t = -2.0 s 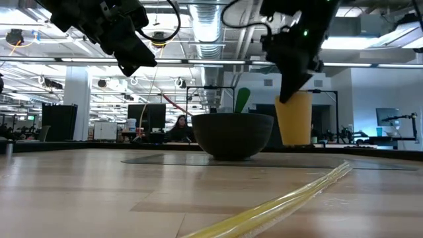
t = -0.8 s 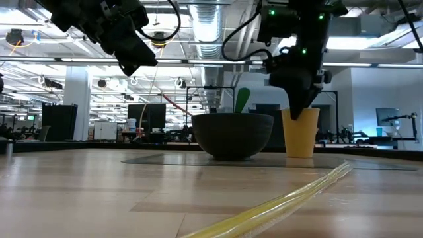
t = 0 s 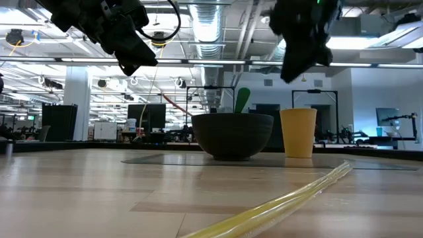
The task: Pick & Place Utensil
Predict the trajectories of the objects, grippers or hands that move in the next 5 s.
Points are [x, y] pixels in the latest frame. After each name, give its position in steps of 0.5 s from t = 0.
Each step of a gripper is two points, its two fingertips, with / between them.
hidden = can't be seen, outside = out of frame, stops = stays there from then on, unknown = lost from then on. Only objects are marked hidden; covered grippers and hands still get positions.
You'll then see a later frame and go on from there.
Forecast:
wrapped yellow straw: [270, 212] [270, 212] [270, 212] [273, 211] [251, 197] [256, 183] [278, 158] [300, 112] [278, 68] [274, 66] [304, 66]
robot's left gripper: [155, 62]/[153, 57] [156, 62]/[154, 57] [158, 59]/[156, 54] [163, 52]/[160, 47] stops
robot's right gripper: [283, 80]/[286, 83] [280, 1]/[275, 17] [313, 74]/[307, 87] [363, 178]/[351, 179] [343, 160]/[330, 161] [356, 184]/[341, 182] [345, 180]/[342, 179] [352, 92]/[352, 92] [310, 60]/[310, 60] [298, 61]/[298, 61] [330, 70]/[330, 70]

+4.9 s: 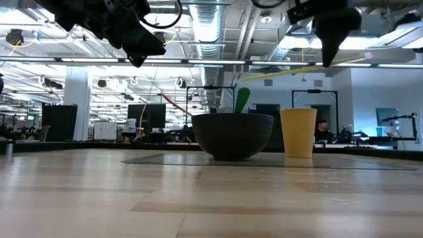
wrapped yellow straw: [303, 69] [307, 50] [295, 22] [290, 34] [285, 46] [280, 53] [273, 45] [282, 51] [281, 73] [280, 95] [280, 108]
robot's left gripper: [163, 51]/[161, 46] [163, 51]/[161, 46] [163, 51]/[161, 46] [168, 42]/[166, 38] [171, 36]/[169, 32] stops
robot's right gripper: [325, 67]/[325, 67] [304, 51]/[304, 51] [306, 32]/[306, 32] [315, 58]/[315, 58] [299, 66]/[299, 66] [287, 68]/[287, 68] [279, 62]/[279, 62] [287, 72]/[287, 72] [290, 83]/[292, 83] [294, 95]/[295, 95] [294, 95]/[294, 95]

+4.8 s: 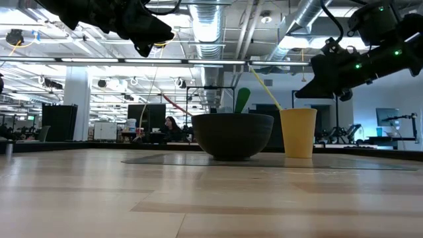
robot's left gripper: [172, 35]/[169, 30] [172, 33]/[170, 28] [173, 32]/[171, 27] outside outside outside [98, 13]/[92, 7] [107, 32]/[102, 27] [106, 24]/[101, 19] stops
robot's right gripper: [294, 96]/[294, 96] [294, 96]/[294, 96] [294, 96]/[295, 96] [289, 58]/[289, 58] [320, 28]/[319, 28] [340, 29]/[340, 29] [343, 35]/[343, 35] [340, 43]/[339, 43] [338, 47]/[338, 47] [335, 56]/[335, 56] [335, 58]/[335, 58]

